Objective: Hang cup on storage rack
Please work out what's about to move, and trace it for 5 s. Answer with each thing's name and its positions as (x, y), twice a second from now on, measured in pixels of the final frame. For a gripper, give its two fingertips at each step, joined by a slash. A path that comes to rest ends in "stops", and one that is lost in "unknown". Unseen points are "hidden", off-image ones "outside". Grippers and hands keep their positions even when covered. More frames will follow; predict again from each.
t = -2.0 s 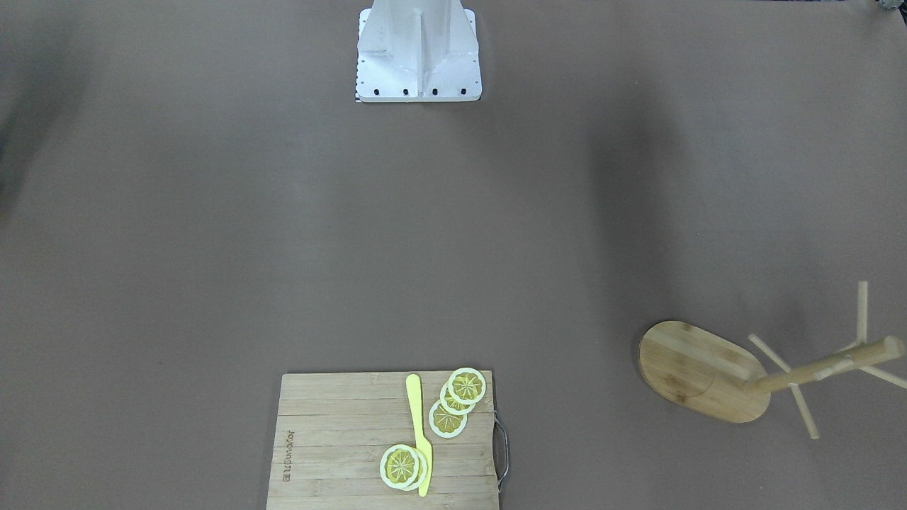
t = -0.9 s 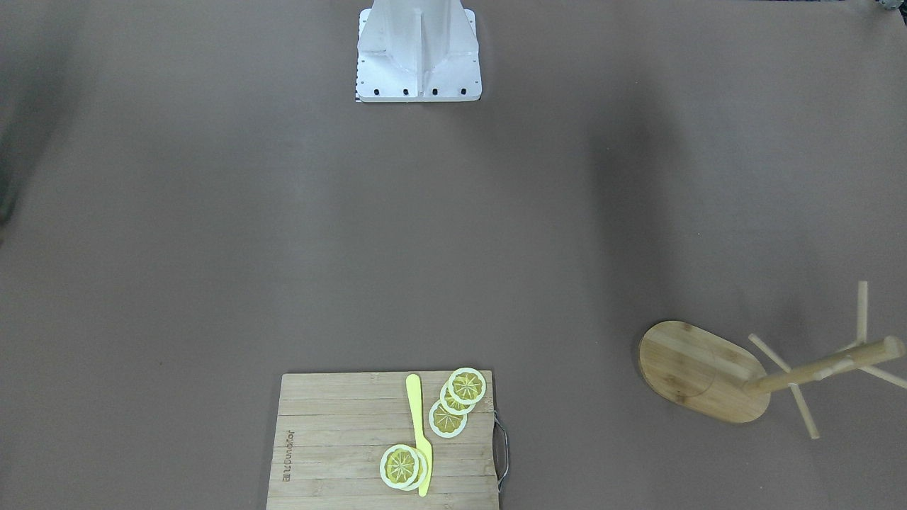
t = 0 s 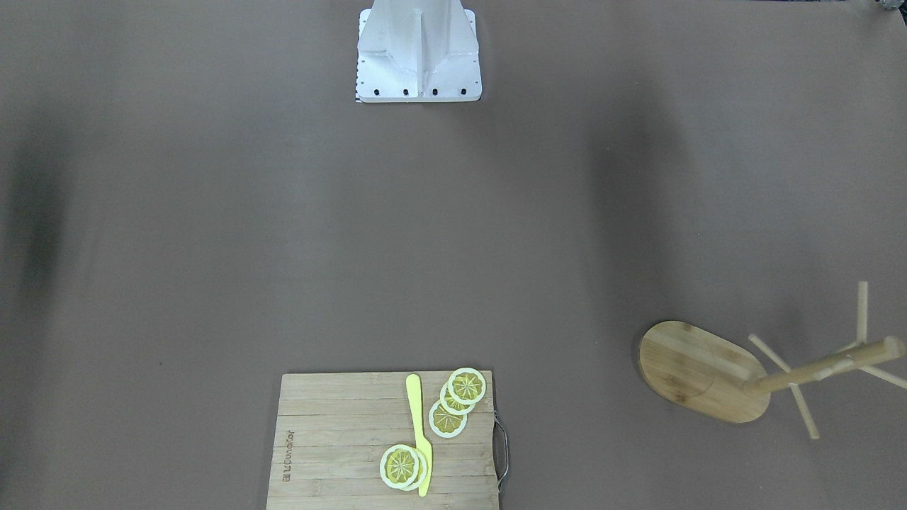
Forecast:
blue mug: hidden hidden (296, 267) (357, 245) (417, 222) (416, 229) (415, 235) stops
robot's left gripper: outside outside outside outside outside outside outside outside (887, 119)/(816, 79) (703, 182)/(642, 143) (587, 218)/(536, 187)
robot's right gripper: outside (47, 307)/(44, 309) (284, 276)/(282, 278) (362, 244)/(360, 246) (392, 228)/(390, 229) (411, 222)/(398, 240) (432, 209)/(400, 248) (394, 219)/(354, 261) (276, 249)/(224, 283) (183, 287)/(121, 308) (176, 294)/(115, 308)

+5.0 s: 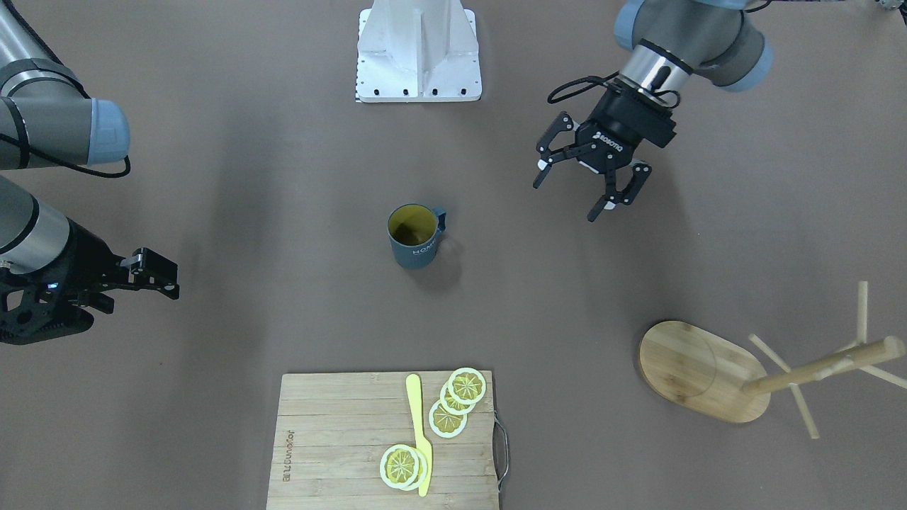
blue mug: (415, 237) (415, 237) (415, 237) (416, 240) (416, 244) (416, 247) (410, 249) (405, 251) (459, 253) (523, 255) (591, 270)
robot's left gripper: (587, 218)/(536, 187) (517, 196)/(472, 170) (475, 207)/(433, 182) (461, 218)/(427, 195) (456, 231)/(422, 208) (462, 246)/(428, 224) (439, 243)/(408, 221) (419, 231)/(410, 224) (448, 249)/(438, 240) (501, 240)/(494, 229) (588, 229)/(591, 218)
robot's right gripper: (176, 294)/(115, 308) (189, 296)/(128, 307) (196, 296)/(135, 309) (199, 297)/(138, 309) (201, 296)/(140, 309) (205, 295)/(144, 307) (207, 295)/(146, 308) (206, 297)/(146, 309) (208, 295)/(147, 307) (217, 290)/(157, 303) (225, 287)/(165, 301)

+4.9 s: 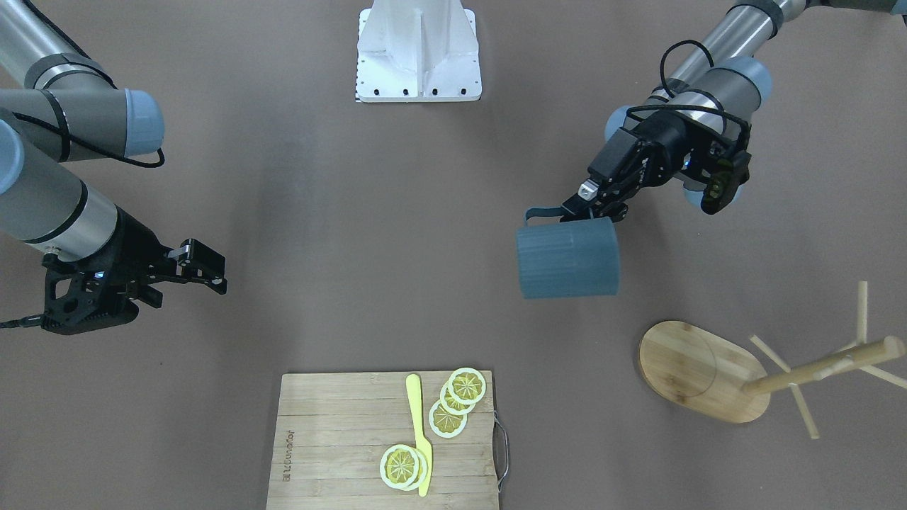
blue mug: (568, 256) (647, 303) (725, 349) (776, 380) (792, 391) (800, 387) (806, 377) stops
robot's left gripper: (562, 225)/(562, 214) (647, 251)/(656, 242) (720, 299)/(736, 293) (763, 341)/(782, 337) (773, 349)/(792, 345) (778, 353)/(796, 350) (789, 341)/(807, 339) (790, 328)/(808, 326) (788, 324)/(806, 322) (764, 318)/(836, 308) (775, 281)/(860, 265)

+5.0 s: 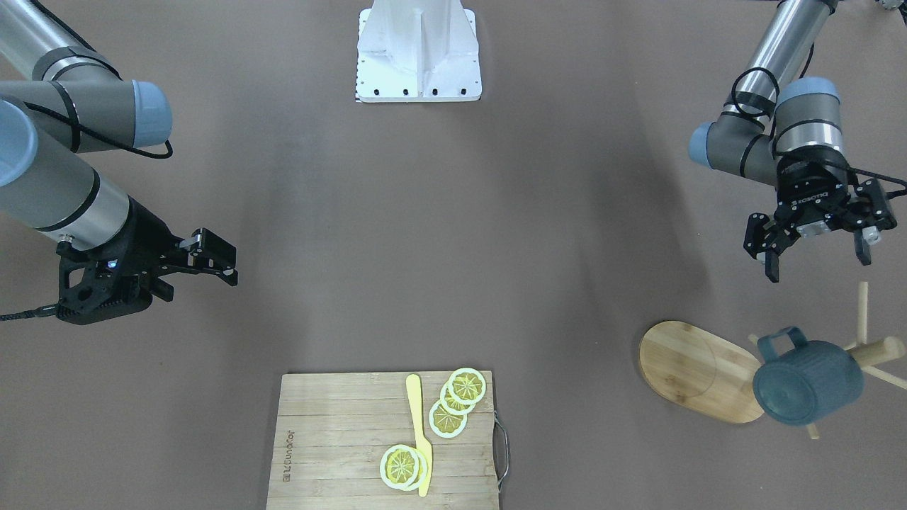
robot's left gripper: (775, 281)/(860, 265) (806, 184)/outside (855, 88)/outside outside outside outside outside outside outside outside outside
robot's right gripper: (234, 280)/(175, 295) (235, 280)/(176, 294) (232, 280)/(174, 294) (228, 282)/(169, 295) (227, 282)/(168, 295) (227, 282)/(168, 295) (229, 280)/(170, 294) (219, 284)/(160, 297) (112, 299)/(50, 306) outside outside

